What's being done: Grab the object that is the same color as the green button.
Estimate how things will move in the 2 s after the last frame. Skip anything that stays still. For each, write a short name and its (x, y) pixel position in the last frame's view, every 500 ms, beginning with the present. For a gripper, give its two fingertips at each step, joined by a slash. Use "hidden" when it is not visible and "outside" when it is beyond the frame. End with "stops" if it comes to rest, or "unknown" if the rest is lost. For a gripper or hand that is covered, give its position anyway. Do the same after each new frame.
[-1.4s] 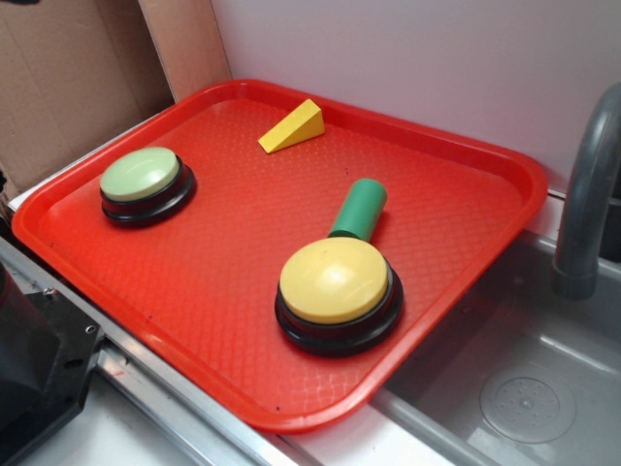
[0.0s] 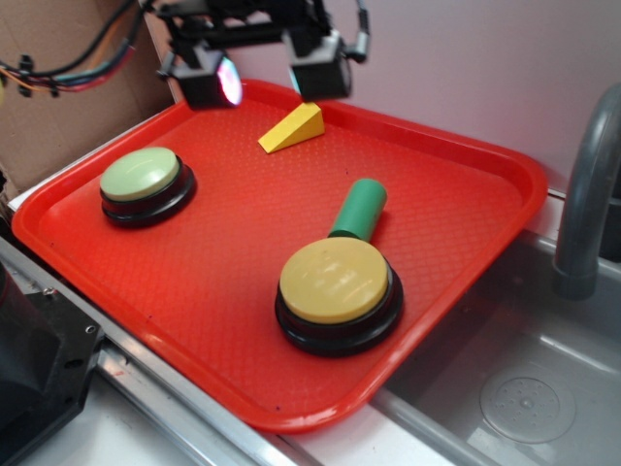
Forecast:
green cylinder: (357, 214) (357, 214) (357, 214) (320, 157) (283, 100)
robot's right gripper: (239, 116)/(327, 107) (319, 200)/(400, 202) (336, 230)/(411, 235) (343, 229)/(398, 236) (293, 122)/(342, 143)

